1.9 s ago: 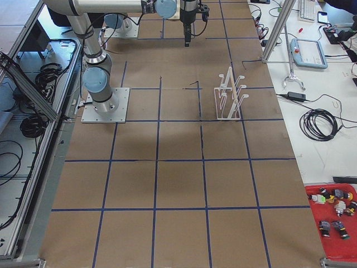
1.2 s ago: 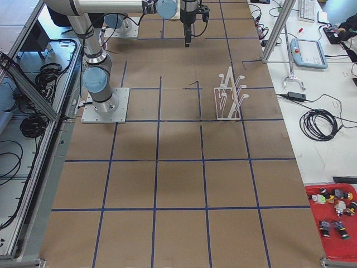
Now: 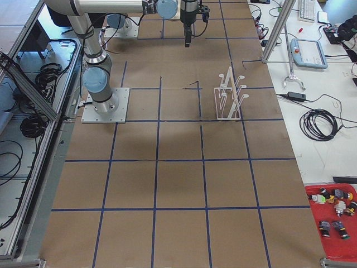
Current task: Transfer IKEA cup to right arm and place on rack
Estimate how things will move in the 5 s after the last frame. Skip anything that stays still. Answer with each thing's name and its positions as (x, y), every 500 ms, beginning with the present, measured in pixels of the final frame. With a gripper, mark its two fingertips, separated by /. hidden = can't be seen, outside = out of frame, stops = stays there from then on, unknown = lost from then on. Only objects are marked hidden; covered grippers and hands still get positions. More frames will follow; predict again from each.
robot's left gripper: outside outside outside outside/(188, 6) (188, 7)/(188, 13) (188, 9)/(187, 15) (187, 10)/(187, 15) (187, 12)/(187, 14) (189, 9)/(189, 9) outside outside
robot's right gripper: (186, 36)/(187, 47) (186, 36)/(187, 47) (186, 36)/(187, 47) (186, 36)/(187, 47) (186, 36)/(187, 47) (191, 37)/(192, 48) (198, 34)/(195, 47) (204, 27)/(198, 42) (205, 21)/(199, 37) (201, 16)/(195, 32) (199, 13)/(194, 29)

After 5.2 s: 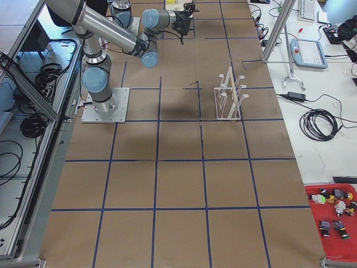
light blue cup: hidden hidden hidden (211, 5) (198, 10) (196, 12) stops
robot's left gripper: outside outside outside (206, 5)/(206, 5) (192, 11)/(192, 11) (188, 13)/(188, 13) stops
robot's right gripper: (199, 12)/(194, 28) (199, 13)/(194, 29) (200, 19)/(192, 33) (199, 20)/(191, 32) (199, 15)/(191, 28) (199, 14)/(191, 26) (199, 15)/(191, 27) (199, 14)/(189, 25) (200, 12)/(190, 23) stops

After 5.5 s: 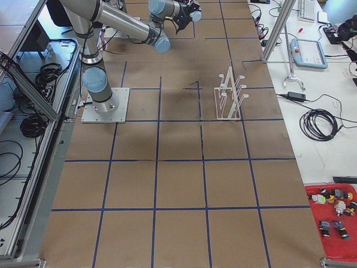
light blue cup: (195, 13) (195, 14) (196, 14) (197, 14) (209, 23) (219, 33) (229, 45) (239, 56) (246, 64) (248, 69) (244, 72)
robot's left gripper: (189, 12)/(188, 13) (190, 12)/(188, 12) (194, 9)/(184, 11) (199, 3)/(187, 6) outside outside outside/(195, 1) outside outside outside outside
robot's right gripper: (201, 11)/(193, 20) (200, 12)/(193, 20) (201, 12)/(194, 20) (203, 12)/(196, 20) (214, 19)/(208, 29) (223, 28)/(220, 40) (232, 40)/(231, 51) (243, 53)/(243, 63) (253, 59)/(252, 68) (254, 64)/(253, 73) (248, 68)/(247, 77)

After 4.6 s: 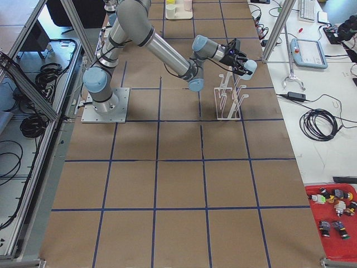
light blue cup: (248, 70) (243, 73) (241, 79) (240, 83) stops
robot's left gripper: outside outside outside outside (170, 3)/(170, 9) (171, 9)/(171, 14) (171, 10)/(171, 15) (171, 12)/(171, 13) (175, 6)/(175, 6) outside outside
robot's right gripper: (253, 65)/(252, 74) (247, 69)/(246, 78) (246, 67)/(245, 79) (247, 64)/(247, 76) (249, 51)/(249, 63) (236, 31)/(235, 46) (223, 18)/(220, 36) (220, 11)/(214, 29) (217, 7)/(211, 23) (216, 8)/(209, 23) (216, 10)/(209, 25)

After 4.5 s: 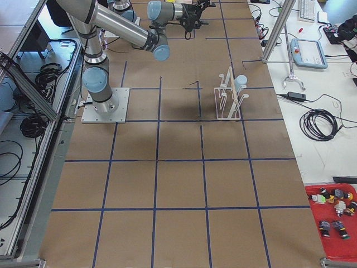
white cup: hidden hidden hidden hidden (218, 3) (210, 6) (202, 8) (199, 10) (200, 12) stops
robot's left gripper: outside outside outside outside (213, 2)/(213, 2) (198, 8)/(198, 8) (193, 10)/(192, 10) (194, 11)/(194, 11) stops
robot's right gripper: (216, 8)/(209, 23) (216, 10)/(209, 25) (216, 11)/(210, 26) (216, 10)/(209, 25) (214, 9)/(206, 23) (213, 11)/(204, 23) (212, 14)/(202, 26) (207, 15)/(197, 26) (205, 11)/(194, 22) (206, 10)/(196, 21) (208, 11)/(197, 22)

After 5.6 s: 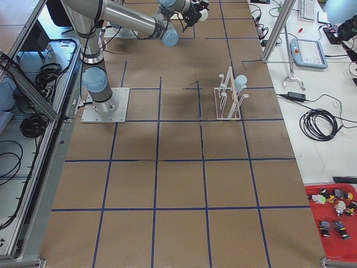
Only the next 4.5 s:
white cup: (202, 13) (202, 13) (202, 13) (202, 13) (202, 13) (204, 14) (211, 19) (218, 25) (227, 35) (240, 51)
robot's left gripper: (195, 12)/(195, 12) (195, 12)/(195, 12) (195, 12)/(195, 12) (195, 12)/(195, 12) (196, 10)/(195, 11) (201, 8)/(191, 10) (205, 1)/(193, 4) outside outside/(214, 2) (210, 0)/(208, 6)
robot's right gripper: (208, 11)/(198, 22) (209, 11)/(199, 21) (209, 10)/(199, 20) (208, 11)/(200, 19) (208, 11)/(201, 19) (208, 11)/(201, 19) (212, 12)/(204, 20) (221, 19)/(215, 29) (231, 30)/(228, 42) (242, 45)/(242, 57)

